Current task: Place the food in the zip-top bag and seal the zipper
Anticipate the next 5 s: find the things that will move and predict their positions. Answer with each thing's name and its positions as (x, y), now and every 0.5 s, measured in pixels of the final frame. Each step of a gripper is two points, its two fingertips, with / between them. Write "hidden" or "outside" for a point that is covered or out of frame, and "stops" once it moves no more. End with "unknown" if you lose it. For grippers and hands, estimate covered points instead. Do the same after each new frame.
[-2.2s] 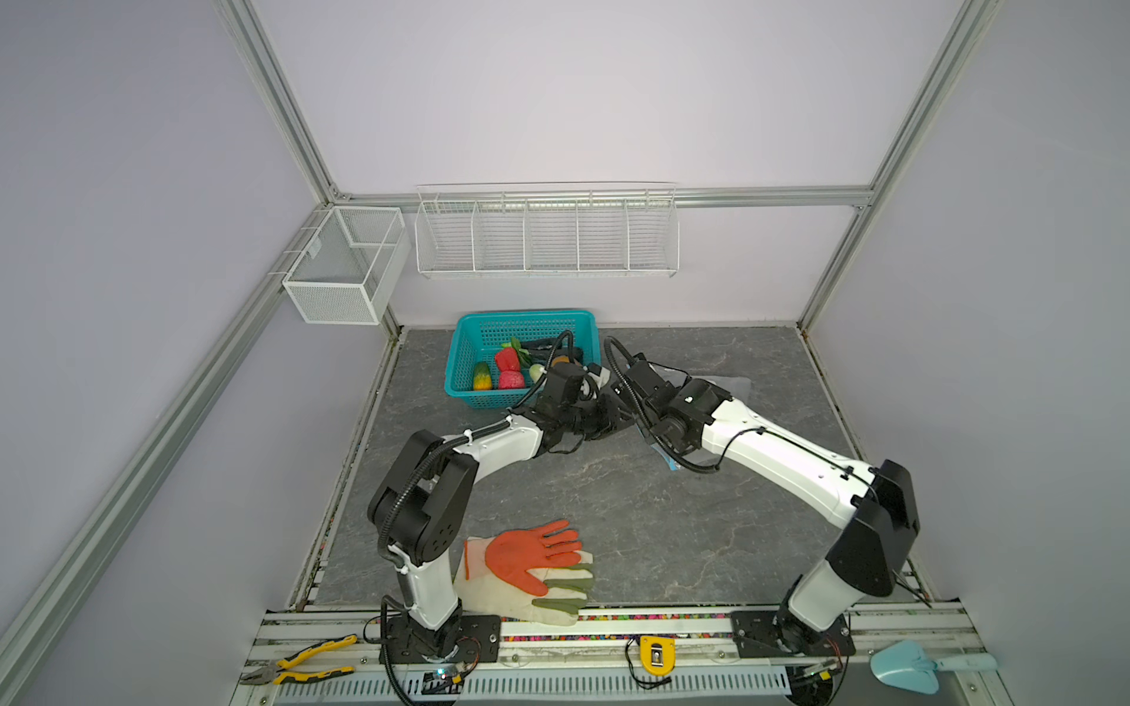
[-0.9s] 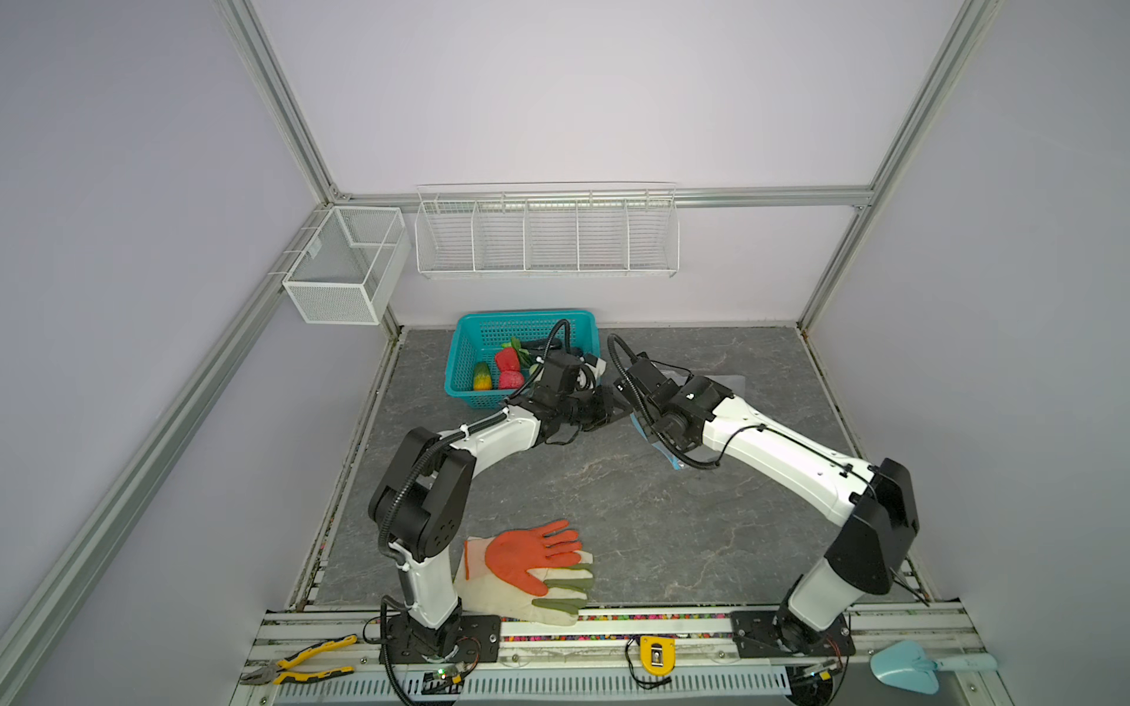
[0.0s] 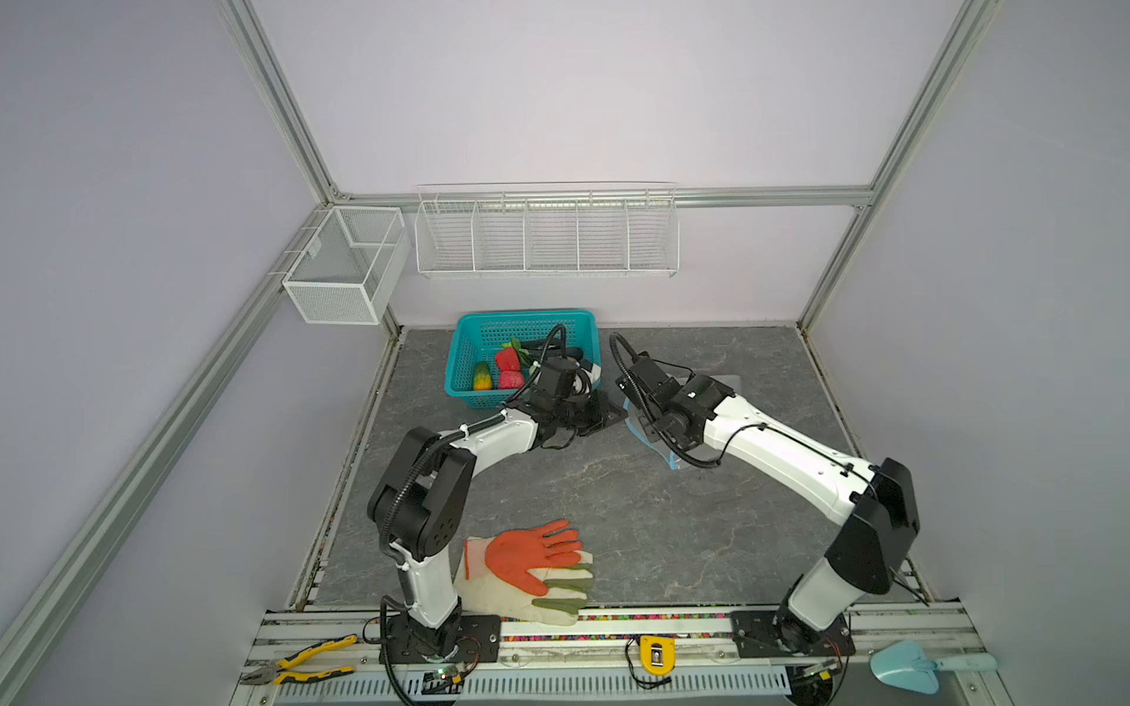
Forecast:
left gripper: (623, 406)/(620, 420) (625, 404)/(621, 415) (618, 391)/(615, 400) (582, 375)/(575, 386) (531, 357)/(517, 371) (525, 350)/(505, 363) (527, 358)/(501, 373) (530, 368)/(501, 380) (530, 377)/(500, 384) stops

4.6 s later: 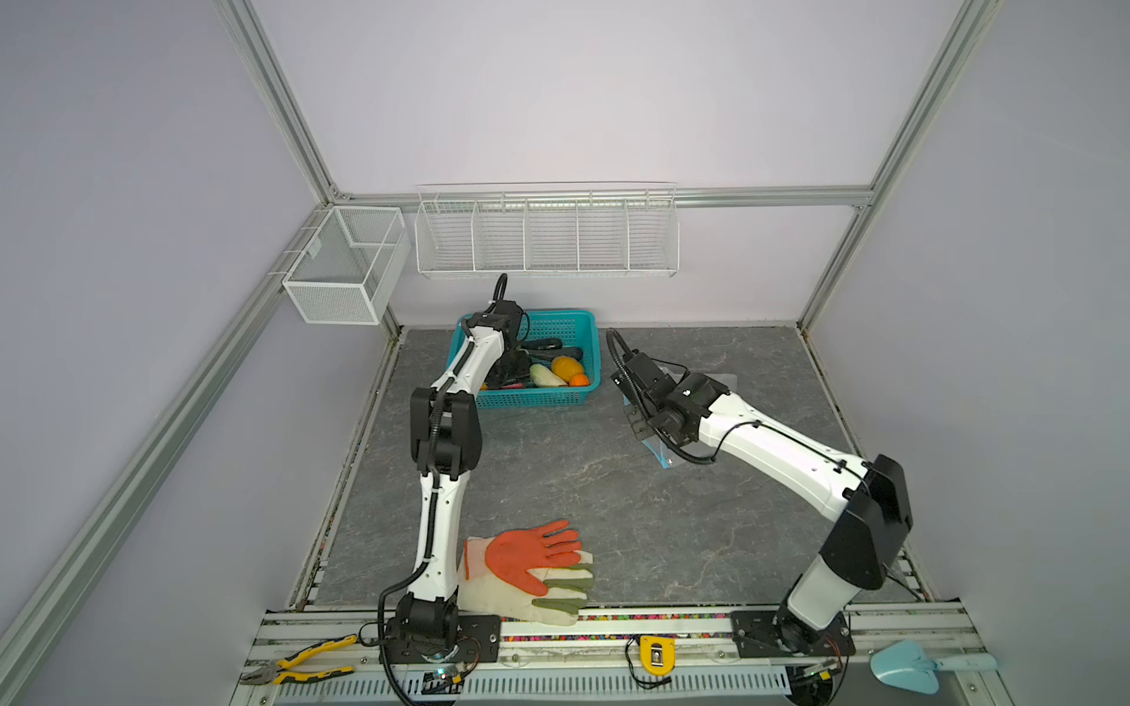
pinkish-red round fruit: hidden hidden (523, 385) (553, 381) (564, 384) (566, 385) (582, 381) (605, 374) (619, 364) (628, 365) (636, 368)
left gripper: (528, 379)/(500, 385) (524, 385)/(500, 390) (535, 381)/(514, 390) (564, 375)/(544, 386) (575, 378)/(555, 389) (577, 377)/(560, 390) (590, 371)/(577, 387) (610, 363)/(601, 381) (623, 353)/(615, 372) (631, 354)/(624, 373) (638, 358)/(631, 375)
right gripper: (634, 420)/(639, 425) (634, 420)/(639, 425) (634, 420)/(639, 425) (634, 420)/(639, 425) (634, 420)/(639, 425) (635, 419)/(640, 424) (637, 413)/(642, 419) (640, 404)/(643, 411) (644, 397)/(646, 404) (649, 392)/(650, 399) (654, 387)/(656, 394)

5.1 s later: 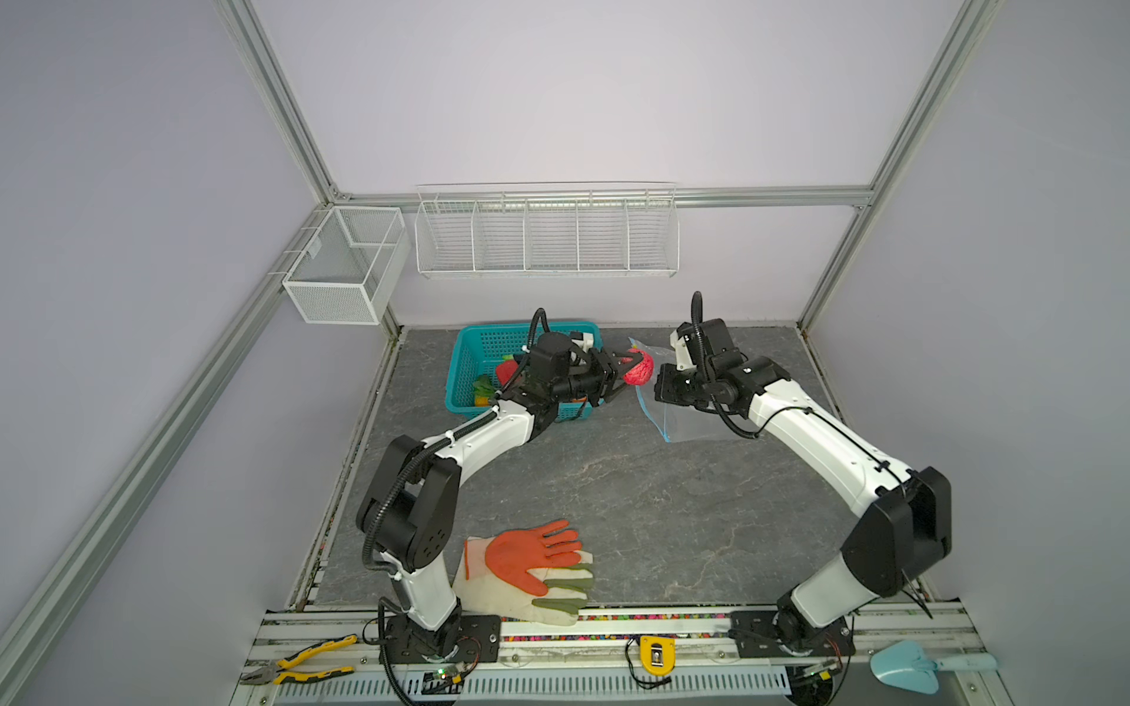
pinkish-red round fruit: (637, 369) (637, 373) (637, 376) (639, 380) (641, 383) (642, 389) (643, 394) (647, 398) (683, 411) (720, 420) (720, 420)
left gripper: (639, 358)/(632, 376) (640, 361)/(631, 380) (641, 364)/(631, 383) (642, 368)/(632, 387) (644, 372)/(634, 390) (646, 377)/(634, 396) (648, 382)/(634, 401) (649, 382)/(633, 404) (652, 378)/(630, 409) (650, 378)/(629, 409) (630, 369)/(613, 396)

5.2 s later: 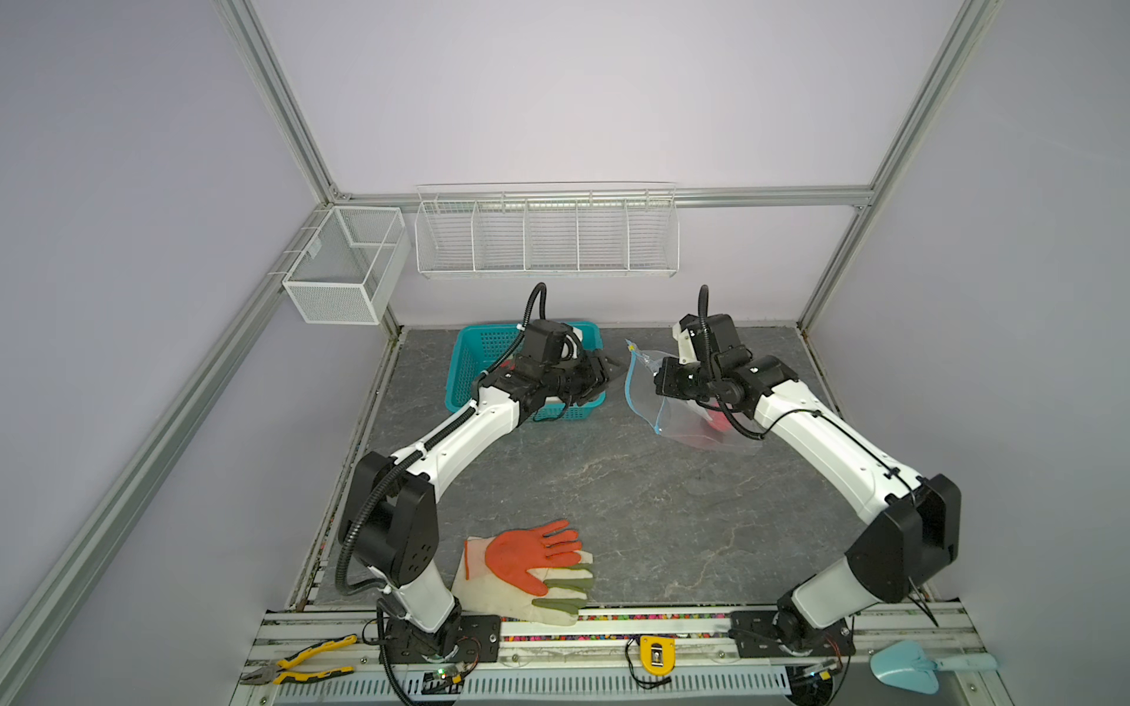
left gripper: (618, 364)/(604, 388) (577, 364)/(561, 388) (540, 373)/(521, 399) (534, 376)/(512, 403) (531, 378)/(510, 406) (531, 379)/(509, 407) (535, 382)/(512, 408) (535, 385)/(515, 408) (533, 386)/(518, 406) (535, 381)/(520, 400) (535, 373)/(521, 391)

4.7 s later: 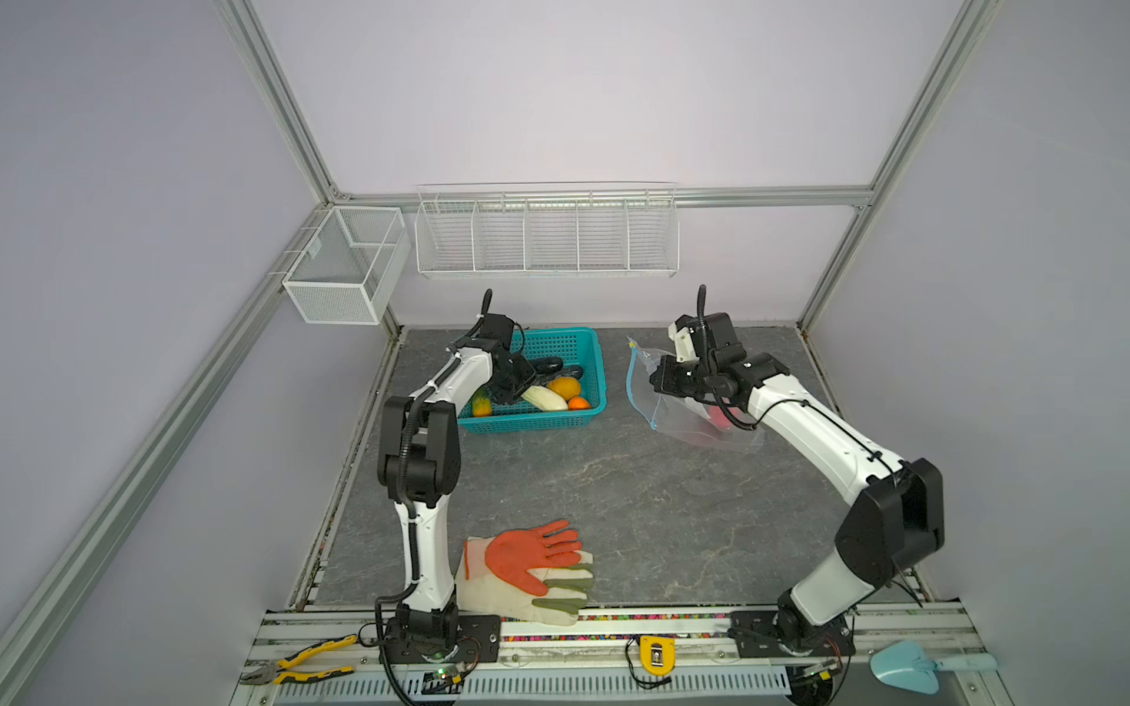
white radish with green leaves: (535, 394) (535, 381) (545, 371) (563, 367) (582, 363) (592, 363) (599, 368) (605, 372) (609, 371) (614, 374) (617, 380)
left gripper: (535, 379)/(521, 397) (535, 367)/(523, 385) (544, 358)/(531, 375) (563, 356)/(551, 372) (584, 353)/(571, 368) (597, 355)/(583, 369) (606, 361)/(591, 376) (614, 365)/(598, 379) (618, 364)/(602, 378) (622, 366)/(606, 381) (624, 371)/(608, 385)

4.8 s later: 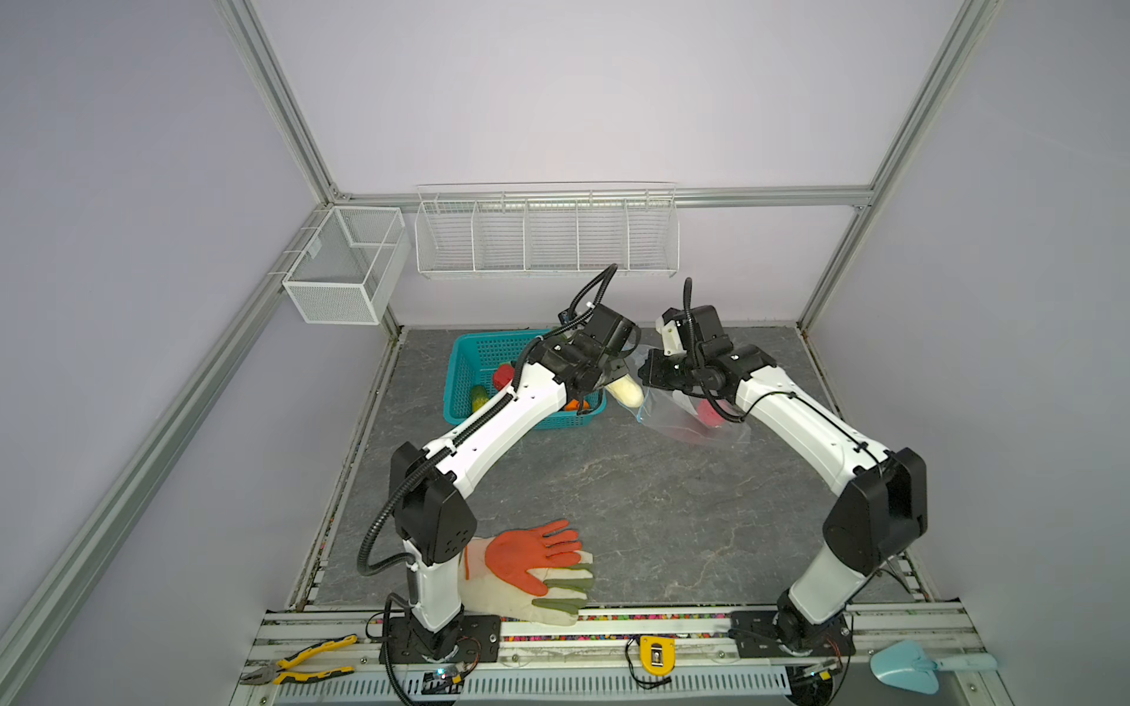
white radish with green leaves: (616, 379) (618, 381) (624, 388) (648, 407) (674, 409) stops
left gripper: (623, 371)/(607, 385) (625, 372)/(608, 385) (628, 372)/(608, 386) (632, 369)/(604, 390) (628, 367)/(600, 387) (606, 357)/(579, 376) (585, 365)/(557, 378) (579, 371)/(547, 384) (582, 377)/(546, 388) (585, 382)/(547, 392) (586, 386)/(547, 395)

